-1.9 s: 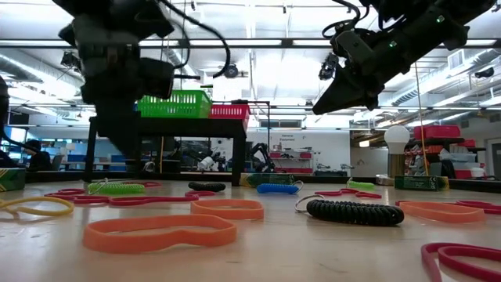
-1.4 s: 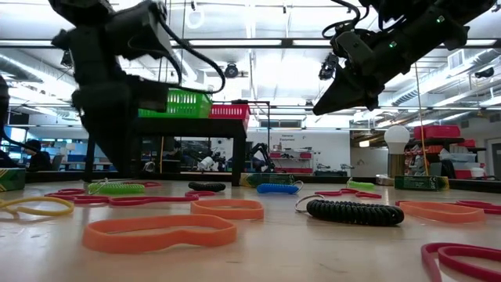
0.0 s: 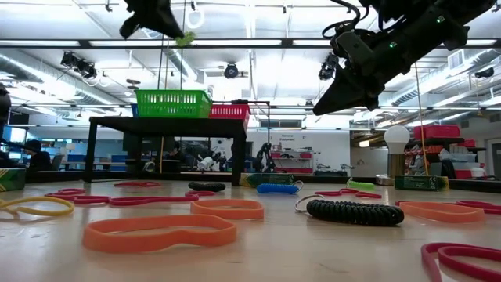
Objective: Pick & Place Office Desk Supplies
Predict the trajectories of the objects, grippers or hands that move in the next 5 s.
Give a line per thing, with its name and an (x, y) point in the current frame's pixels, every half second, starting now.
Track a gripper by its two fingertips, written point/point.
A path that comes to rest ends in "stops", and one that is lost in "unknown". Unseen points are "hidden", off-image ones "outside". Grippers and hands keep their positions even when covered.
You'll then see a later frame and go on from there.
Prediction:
red rubber band: (348, 193) (348, 193) (348, 193) (348, 193) (348, 193) (348, 193) (348, 193) (350, 193) (346, 180) (304, 121) (261, 63)
robot's left gripper: (181, 42)/(182, 42) (155, 96)/(155, 96) (148, 110)/(152, 110) (161, 86)/(166, 85) (201, 32)/(201, 31) (208, 44)/(208, 44) (215, 35)/(215, 35) (206, 56)/(206, 55) (203, 71)/(203, 71) (201, 79)/(201, 79) (201, 80)/(201, 80)
robot's right gripper: (314, 112)/(314, 112) (314, 112)/(314, 112) (314, 112)/(314, 112) (314, 112)/(314, 112) (314, 112)/(314, 112) (319, 119)/(320, 119) (345, 157)/(348, 159) (351, 195)/(350, 195) (350, 186)/(349, 186) (321, 108)/(321, 108) (265, 43)/(265, 43)

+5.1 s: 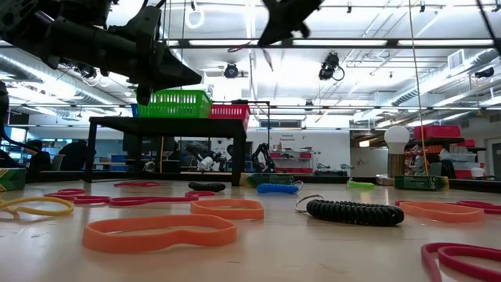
red rubber band: (253, 51) (232, 81) (222, 98) hidden hidden hidden hidden hidden hidden hidden hidden
robot's right gripper: (256, 45)/(256, 45) (229, 78)/(229, 78) (224, 89)/(225, 89) (224, 89)/(230, 90) (233, 66)/(239, 68) (269, 68)/(270, 68) (307, 57)/(308, 57) (324, 51)/(324, 51) (330, 55)/(330, 55) (352, 102)/(352, 102) (483, 140)/(480, 142)

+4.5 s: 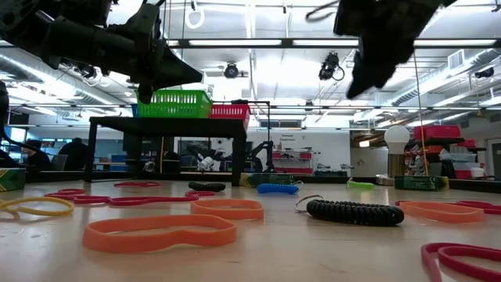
orange rubber band: (441, 211) (441, 211) (441, 211) (441, 211) (440, 211) (433, 209) (403, 164) (318, 69) (268, 11) hidden hidden
robot's left gripper: (202, 78)/(202, 78) (202, 78)/(202, 78) (202, 78)/(202, 78) (202, 78)/(202, 78) (202, 78)/(202, 78) (202, 76)/(202, 75) (203, 70)/(204, 69) (208, 47)/(208, 46) (231, 4)/(231, 4) outside outside
robot's right gripper: (352, 102)/(352, 102) (483, 140)/(480, 142) outside/(480, 149) (463, 182)/(415, 177) outside/(460, 219) (470, 219)/(464, 218) (418, 149)/(417, 150) (321, 43)/(320, 43) outside outside outside

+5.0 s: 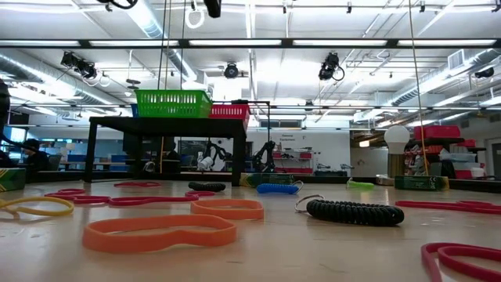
orange rubber band: hidden hidden hidden hidden (231, 2) (221, 34) (211, 67) hidden hidden hidden hidden
robot's left gripper: outside outside outside outside outside (212, 18)/(212, 18) (223, 90)/(223, 90) (223, 109)/(226, 108) (218, 89)/(224, 88) (211, 100)/(212, 99) (204, 99)/(214, 90)

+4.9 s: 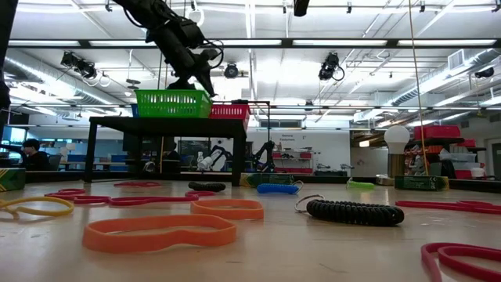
Crayola crayon box: (5, 179) (5, 179) (5, 179) (5, 179) (5, 179) (5, 179) (5, 179) (10, 171) (38, 126) (66, 82) (153, 90)
robot's left gripper: (204, 102)/(213, 95) (200, 97)/(210, 88) (205, 102)/(210, 99) (201, 82)/(201, 82) (137, 43)/(136, 42) (65, 44)/(64, 44) outside outside outside (78, 48)/(78, 48) (199, 37)/(199, 37)
robot's right gripper: outside outside outside outside outside outside outside outside outside (259, 2)/(259, 3) (289, 34)/(289, 35)

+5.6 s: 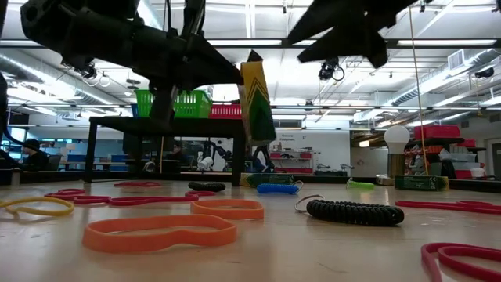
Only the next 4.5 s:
Crayola crayon box: (257, 99) (256, 97) (261, 101) (283, 126) (306, 152) (319, 162) (317, 148) (314, 135) (247, 34) hidden
robot's left gripper: (244, 79)/(244, 79) (246, 86)/(246, 86) (248, 75)/(248, 75) (245, 29)/(245, 7) (173, 31)/(172, 18) (161, 41)/(161, 40) (166, 59)/(166, 50) (178, 41)/(176, 28) outside outside
robot's right gripper: (286, 44)/(297, 62) (239, 74)/(268, 90) (244, 85)/(262, 93) (270, 50)/(282, 57) (283, 51)/(285, 63) (320, 66)/(332, 98) (336, 149)/(345, 159) (334, 120)/(337, 128) outside outside

